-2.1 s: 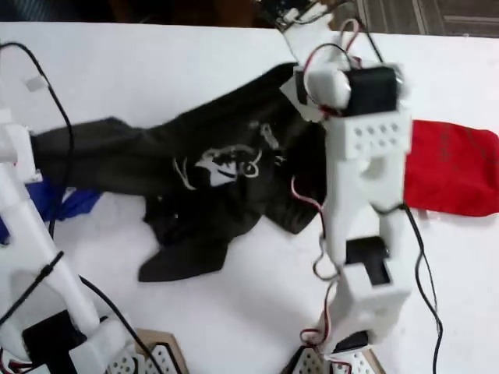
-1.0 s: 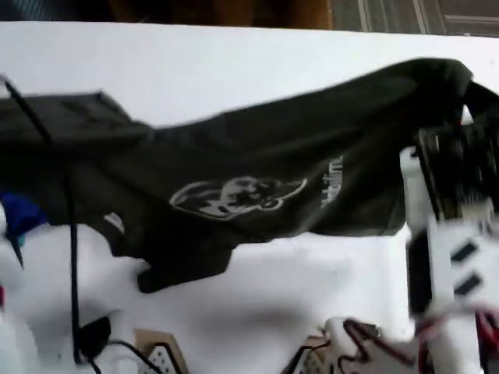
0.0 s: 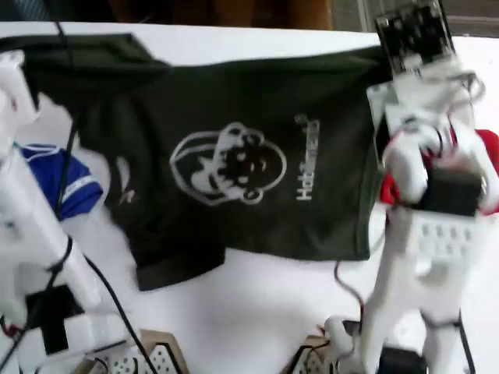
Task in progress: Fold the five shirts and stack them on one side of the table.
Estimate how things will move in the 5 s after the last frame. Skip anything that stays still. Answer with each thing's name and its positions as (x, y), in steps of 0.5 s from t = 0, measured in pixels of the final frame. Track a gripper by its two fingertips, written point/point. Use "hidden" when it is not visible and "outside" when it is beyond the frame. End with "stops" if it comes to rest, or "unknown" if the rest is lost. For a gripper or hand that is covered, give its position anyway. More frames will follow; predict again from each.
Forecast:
dark green T-shirt: (222, 152) (232, 134) (230, 162) (232, 186) (233, 194) (234, 198) stops
left gripper: (30, 97)/(34, 93) (69, 58)/(73, 55) (99, 96)/(104, 94) (126, 151)/(132, 150) (127, 203)/(132, 203) (122, 233)/(126, 234) (121, 240)/(126, 241) (123, 225)/(133, 226) (127, 201)/(146, 202) (132, 184)/(157, 186) (143, 194)/(160, 199)
right gripper: (388, 92)/(394, 90) (372, 62)/(377, 61) (347, 84)/(352, 82) (340, 115)/(346, 113) (355, 142)/(360, 141) (363, 165)/(369, 164) (361, 178)/(366, 177) (358, 183)/(364, 182) (355, 188)/(363, 186) (353, 190)/(363, 188) (355, 179)/(364, 177)

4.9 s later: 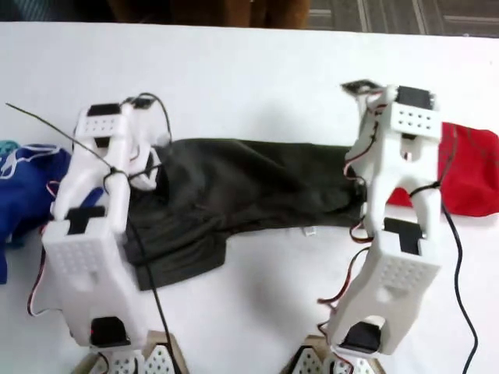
left gripper: (143, 195)/(164, 201) (143, 192)/(148, 192) (143, 192)/(148, 192) (143, 192)/(148, 192) (103, 177)/(115, 175) (34, 188)/(48, 183) (0, 239)/(8, 235) (0, 245)/(8, 242) stops
right gripper: (356, 185)/(366, 183) (335, 158)/(345, 157) (345, 161)/(354, 160) (355, 164)/(364, 164) (354, 140)/(363, 139) (322, 134)/(331, 132) (220, 170)/(228, 166) (173, 210)/(180, 204) (174, 224)/(181, 219) (181, 226)/(188, 221) (188, 228)/(195, 223)

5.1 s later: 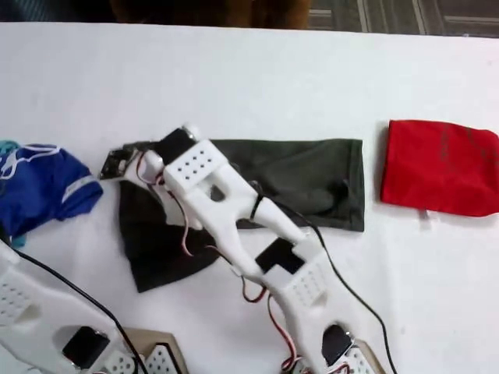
left gripper: (0, 245)/(8, 242) (0, 245)/(8, 242) (0, 245)/(8, 242) (6, 240)/(20, 234) (88, 165)/(102, 160) (127, 153)/(138, 151) (132, 146)/(140, 144) (109, 146)/(118, 143) (52, 208)/(66, 203) outside outside
right gripper: (189, 228)/(196, 223) (191, 250)/(198, 245) (192, 249)/(200, 243) (245, 171)/(253, 167) (307, 153)/(316, 150) (318, 145)/(327, 143) (325, 141)/(335, 138) (336, 130)/(346, 128) (242, 164)/(251, 160) (178, 213)/(185, 207) (173, 242)/(180, 237)

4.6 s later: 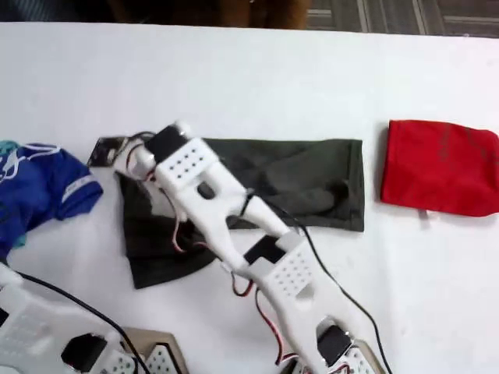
left gripper: outside outside outside outside outside outside outside (62, 195)/(77, 189) (128, 162)/(140, 159) (139, 154)/(149, 152) (140, 152)/(149, 150)
right gripper: (173, 219)/(180, 213) (173, 246)/(180, 240) (173, 272)/(180, 267) (177, 245)/(184, 240) (182, 235)/(189, 230) (186, 256)/(193, 251) (216, 222)/(224, 217) (293, 180)/(302, 178) (320, 183)/(329, 181) (342, 202)/(351, 200) (338, 200)/(347, 198)

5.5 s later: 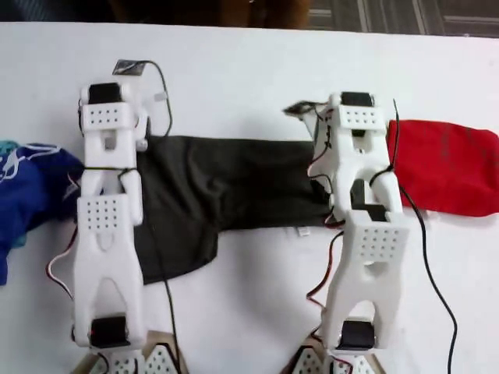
left gripper: (141, 152)/(150, 150) (141, 152)/(150, 150) (141, 152)/(150, 150) (141, 152)/(150, 150) (141, 152)/(150, 150) (141, 152)/(150, 150) (135, 149)/(150, 145) (128, 132)/(148, 128) (116, 178)/(136, 177) (103, 242)/(122, 243) (111, 265)/(127, 270)
right gripper: (327, 192)/(337, 191) (348, 213)/(357, 211) (353, 201)/(362, 200) (328, 171)/(338, 170) (340, 203)/(349, 202) (365, 205)/(374, 204) (362, 183)/(372, 182) (372, 189)/(382, 188) (374, 198)/(384, 197) (373, 206)/(383, 206) (373, 220)/(382, 218)

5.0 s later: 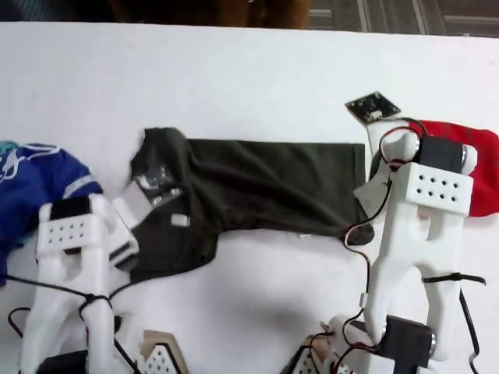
dark green T-shirt: (237, 196) (237, 196) (237, 196) (237, 195) (237, 194) (238, 193) (240, 190) (245, 186) (249, 184) stops
left gripper: (111, 265)/(127, 270) (117, 277)/(130, 285) (124, 280)/(135, 289) (131, 279)/(138, 286) (133, 277)/(138, 281) (133, 267)/(138, 271) (135, 252)/(140, 255) (148, 223)/(153, 226) (155, 195)/(160, 197) (159, 187)/(164, 190) (154, 165)/(174, 166)

